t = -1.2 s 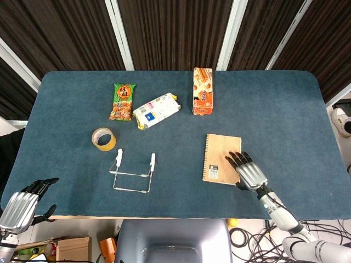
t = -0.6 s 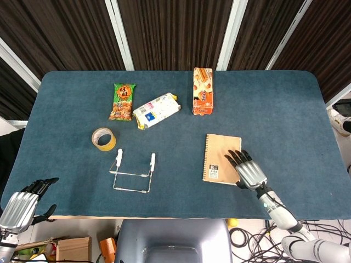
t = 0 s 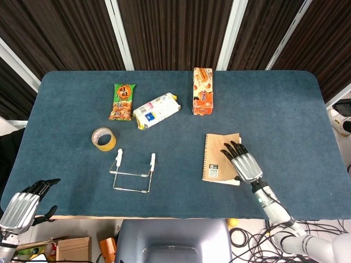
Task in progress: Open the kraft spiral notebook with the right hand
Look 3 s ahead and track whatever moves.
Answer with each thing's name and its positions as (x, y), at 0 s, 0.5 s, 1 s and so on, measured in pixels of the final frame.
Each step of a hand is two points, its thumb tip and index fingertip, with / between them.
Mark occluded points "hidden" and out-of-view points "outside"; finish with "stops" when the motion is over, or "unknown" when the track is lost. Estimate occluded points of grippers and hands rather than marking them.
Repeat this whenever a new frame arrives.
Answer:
kraft spiral notebook: (222, 159) (218, 153) (217, 152) (210, 151) (201, 150) stops
right robot hand: (233, 175)/(221, 151) (224, 165)/(210, 140) (212, 155)/(199, 130) (198, 149)/(186, 125) (188, 148)/(178, 126) (197, 158)/(189, 134) (225, 180)/(223, 151)

